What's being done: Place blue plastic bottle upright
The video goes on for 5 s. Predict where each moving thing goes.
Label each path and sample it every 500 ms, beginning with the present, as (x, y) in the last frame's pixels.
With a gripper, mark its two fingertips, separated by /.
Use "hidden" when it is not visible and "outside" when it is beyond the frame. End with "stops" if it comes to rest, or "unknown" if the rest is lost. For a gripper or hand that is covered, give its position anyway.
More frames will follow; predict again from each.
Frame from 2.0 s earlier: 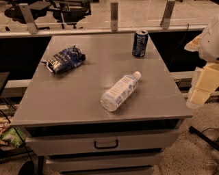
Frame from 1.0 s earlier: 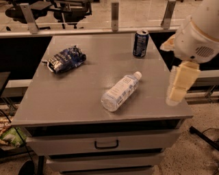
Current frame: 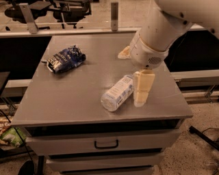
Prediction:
clear blue plastic water bottle: (120, 92) (120, 92) (120, 92) (120, 92) (120, 92) (121, 91) (121, 86) (118, 76) (115, 66) (116, 64) (118, 62)
robot gripper: (118, 56)/(138, 105) (110, 67)/(139, 109) (105, 72)/(143, 107) (105, 74)/(145, 103) (107, 76)/(144, 101) (114, 81)/(137, 96) (116, 78)/(133, 90) (112, 68)/(131, 80) (107, 59)/(127, 70) (108, 57)/(129, 67) (110, 56)/(131, 64)

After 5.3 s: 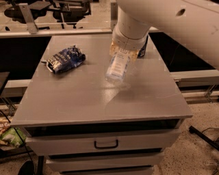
clear blue plastic water bottle: (119, 60) (120, 55) (115, 49) (108, 46) (102, 47) (100, 48) (99, 48) (101, 49) (102, 49) (102, 49) (103, 52)
robot gripper: (111, 54)/(133, 62) (110, 49)/(131, 54) (105, 46)/(125, 47) (97, 44)/(115, 42) (91, 45)/(107, 39) (89, 47)/(105, 40) (88, 48)/(104, 40) (90, 49)/(106, 41) (91, 51)/(108, 41) (92, 52)/(109, 42) (94, 55)/(110, 46)

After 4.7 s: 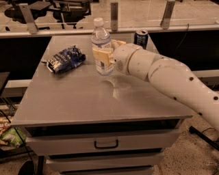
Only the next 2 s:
clear blue plastic water bottle: (102, 49) (103, 53) (103, 57) (103, 59) (103, 61)
robot gripper: (93, 52)/(109, 43) (94, 57)/(110, 47) (94, 60)/(111, 51) (94, 62)/(110, 53) (94, 64)/(110, 55)

